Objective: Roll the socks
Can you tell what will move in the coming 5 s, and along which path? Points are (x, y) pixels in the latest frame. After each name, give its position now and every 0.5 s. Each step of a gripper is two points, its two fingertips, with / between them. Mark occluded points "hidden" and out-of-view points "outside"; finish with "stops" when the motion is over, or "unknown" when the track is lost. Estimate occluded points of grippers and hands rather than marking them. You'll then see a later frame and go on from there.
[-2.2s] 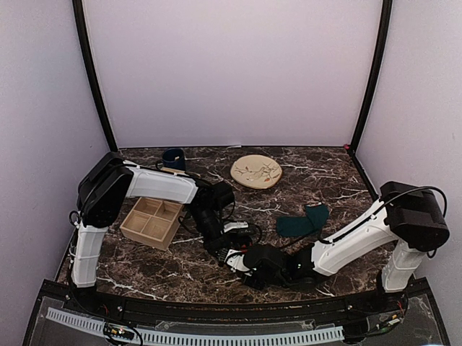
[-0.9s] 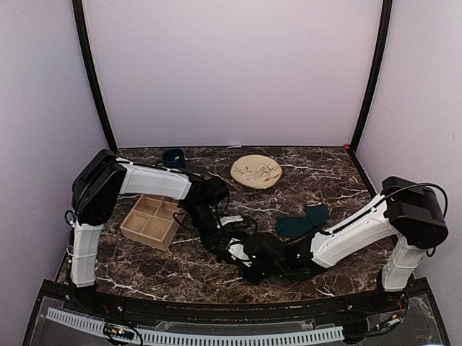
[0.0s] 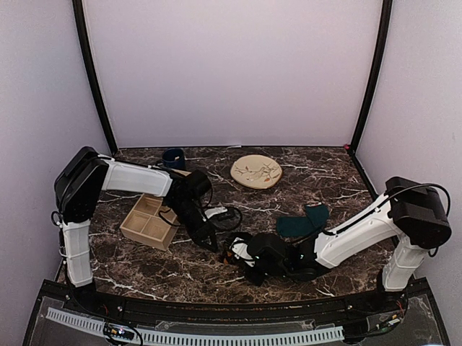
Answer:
black, red and orange argyle sock: (237, 250) (238, 252) (239, 254) (242, 257) (245, 259) (248, 261) (249, 262) (250, 262) (251, 261) (254, 262) (255, 264)
left gripper: (214, 251)/(218, 244) (212, 240)/(216, 235) (219, 247)/(224, 241) (228, 263)/(234, 253) (237, 270)/(241, 257) (243, 273)/(247, 258) (247, 273)/(249, 259) (249, 271)/(251, 259) (251, 268)/(253, 260) (255, 268)/(257, 262) (253, 270)/(256, 264)
right gripper: (234, 259)/(238, 254) (237, 262)/(240, 256) (241, 265)/(244, 258) (244, 266)/(246, 260) (247, 267)/(249, 261) (250, 269)/(251, 262) (251, 270)/(252, 263) (253, 270)/(253, 263) (255, 270)/(254, 262) (264, 271)/(263, 260) (273, 272)/(272, 262)

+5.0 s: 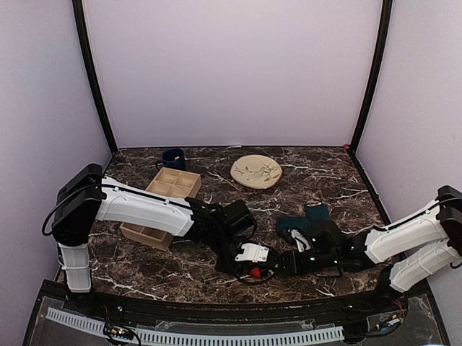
black, red and orange argyle sock: (256, 264) (254, 264) (249, 261) (245, 259) (245, 259) (244, 258) (243, 258) (241, 257) (239, 256) stops
left gripper: (253, 270)/(256, 264) (250, 269)/(253, 263) (244, 265)/(248, 260) (239, 263)/(244, 258) (238, 262)/(243, 257) (238, 261)/(243, 256) (237, 261)/(242, 255) (234, 259)/(239, 254) (230, 257)/(235, 252) (225, 255)/(230, 249) (220, 248)/(225, 243)
right gripper: (274, 272)/(273, 262) (274, 275)/(274, 267) (261, 277)/(265, 268) (250, 277)/(256, 268) (243, 275)/(250, 265) (238, 273)/(245, 263) (237, 271)/(245, 261) (237, 268)/(243, 259) (236, 266)/(241, 259) stops

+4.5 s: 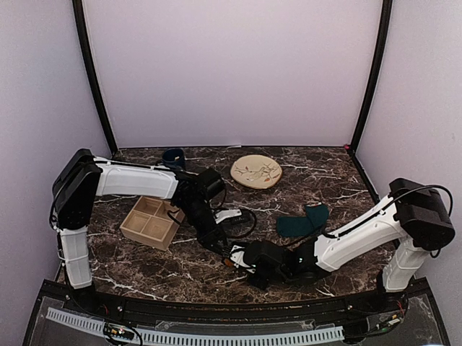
left gripper: (224, 254)/(230, 249) (219, 247)/(225, 242) (214, 240)/(219, 235) (216, 240)/(221, 234) (221, 250)/(226, 242) (229, 262)/(233, 251) (235, 266)/(239, 253) (239, 266)/(242, 253) (240, 265)/(243, 254) stops
right gripper: (235, 265)/(240, 259) (237, 264)/(240, 258) (238, 263)/(241, 257) (239, 263)/(242, 258) (241, 264)/(243, 258) (243, 265)/(244, 259) (246, 265)/(246, 259) (247, 265)/(248, 259) stops

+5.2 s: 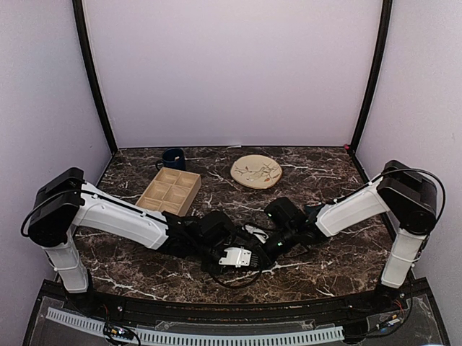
left gripper: (243, 262)/(245, 256) (240, 262)/(243, 256) (237, 260)/(240, 254) (236, 262)/(240, 256) stops
right gripper: (250, 265)/(250, 259) (251, 268)/(250, 260) (256, 270)/(254, 262) (274, 267)/(270, 259) (273, 271)/(271, 262) (259, 275)/(260, 265) (242, 274)/(247, 264) (239, 273)/(244, 262) (237, 271)/(243, 261) stops

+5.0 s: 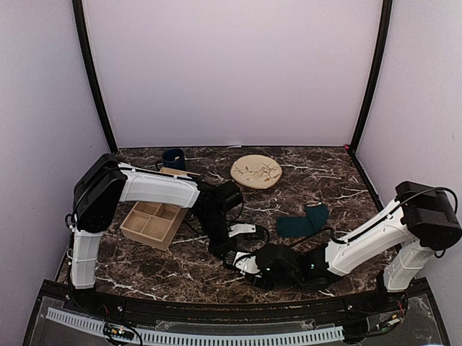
black, red and orange argyle sock: (238, 259) (237, 259) (236, 258) (236, 257) (236, 257) (237, 256) (238, 255) (238, 255) (242, 254) (245, 256) (247, 257)
left gripper: (233, 262)/(238, 256) (232, 262)/(237, 256) (231, 260)/(236, 254) (229, 260)/(234, 254) (223, 259)/(228, 252) (216, 250)/(221, 244) (212, 242)/(217, 237) (215, 238)/(220, 232) (225, 254)/(230, 246) (241, 265)/(244, 252) (247, 265)/(250, 252)
right gripper: (236, 268)/(241, 261) (236, 267)/(240, 261) (236, 265)/(240, 259) (236, 264)/(241, 258) (238, 264)/(242, 258) (242, 263)/(245, 257) (245, 263)/(247, 257) (246, 262)/(247, 256) (249, 261)/(249, 255) (252, 260)/(252, 254) (254, 260)/(253, 254)

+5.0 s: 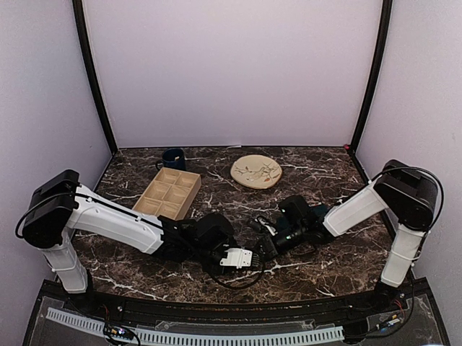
black, red and orange argyle sock: (248, 257) (250, 257) (252, 257) (255, 257) (254, 256) (250, 254) (232, 230) (195, 189) (162, 175) hidden hidden
left gripper: (248, 265)/(250, 252) (251, 263)/(253, 253) (254, 262)/(256, 254) (257, 261)/(259, 254) (255, 260)/(257, 254) (248, 258)/(251, 251) (229, 236)/(233, 229) (191, 197)/(195, 191) (150, 191)/(155, 186) (134, 207)/(139, 205) (133, 216)/(139, 214)
right gripper: (254, 260)/(253, 254) (255, 260)/(254, 254) (257, 259)/(256, 253) (260, 258)/(258, 252) (266, 257)/(264, 249) (271, 254)/(269, 246) (270, 250)/(268, 243) (265, 242)/(263, 236) (258, 233)/(256, 228) stops

